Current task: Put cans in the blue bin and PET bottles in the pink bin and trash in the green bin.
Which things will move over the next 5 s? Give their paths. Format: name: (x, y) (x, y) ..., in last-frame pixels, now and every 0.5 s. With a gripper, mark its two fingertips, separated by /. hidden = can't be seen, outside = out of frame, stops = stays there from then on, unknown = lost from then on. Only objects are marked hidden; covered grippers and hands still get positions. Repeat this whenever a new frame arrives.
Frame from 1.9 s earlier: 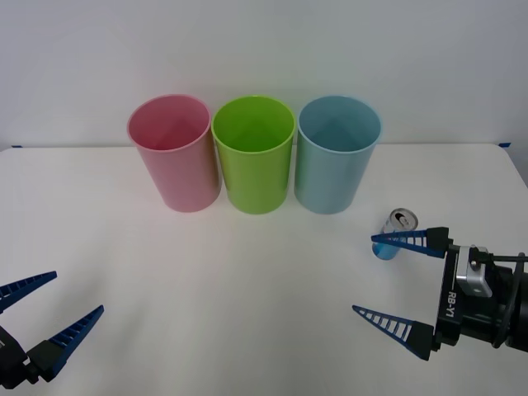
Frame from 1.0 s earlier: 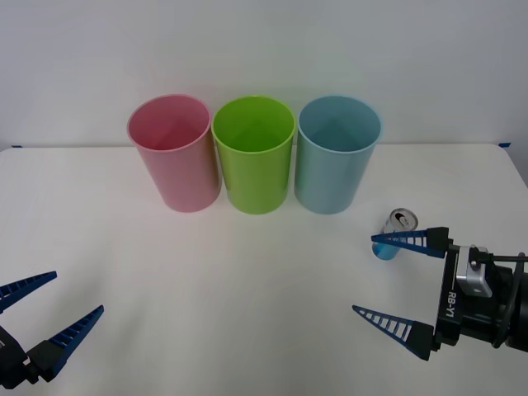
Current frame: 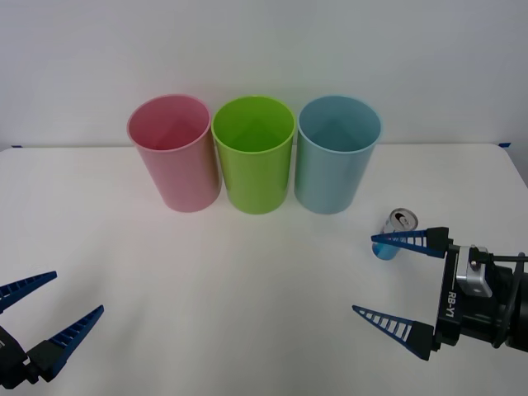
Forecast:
robot's right gripper: (357, 306)/(374, 241) (365, 293)/(385, 227) (401, 295)/(426, 232) (431, 304)/(463, 254) (444, 300)/(478, 263) (436, 296)/(470, 266) (411, 280)/(449, 254) (391, 267)/(430, 244) (377, 251)/(418, 231) (369, 240)/(410, 222) (361, 236)/(403, 220)

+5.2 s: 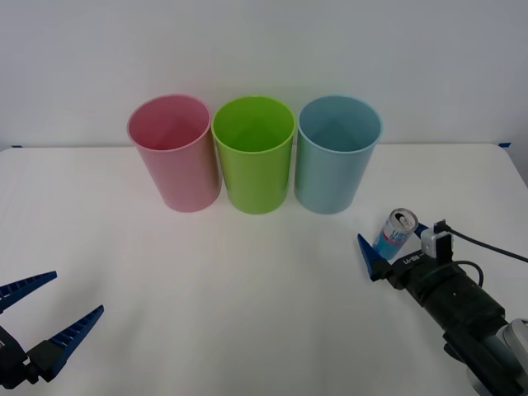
blue and white soda can: (394, 233) (394, 233) (389, 236) (389, 237) (398, 224) (418, 195) (437, 166) (418, 127) (385, 83) (359, 68) (351, 81)
robot's right gripper: (361, 235)/(403, 220) (361, 234)/(401, 220) (377, 228)/(385, 225) (375, 226)/(379, 225) (392, 226)/(395, 224) (410, 215)/(414, 213) (423, 162)/(428, 159) (415, 78)/(420, 76) (372, 46)/(376, 44) (345, 56)/(349, 55) (339, 73)/(342, 72)

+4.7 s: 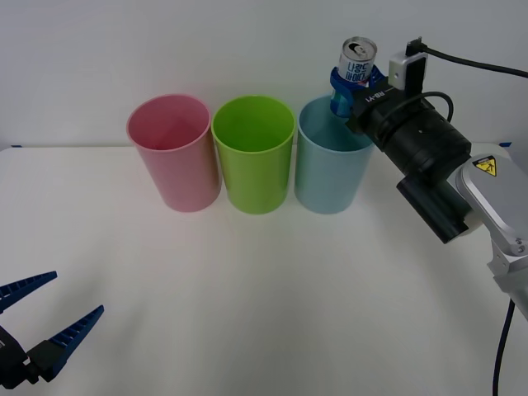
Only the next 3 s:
blue and white soda can: (352, 76) (349, 85) (332, 157) hidden hidden hidden hidden
robot's right gripper: (341, 66)/(345, 64) (338, 76)/(341, 74) (320, 85)/(361, 65) (316, 85)/(365, 63) (323, 88)/(371, 63) (374, 164)/(416, 124) (399, 269)/(436, 220)

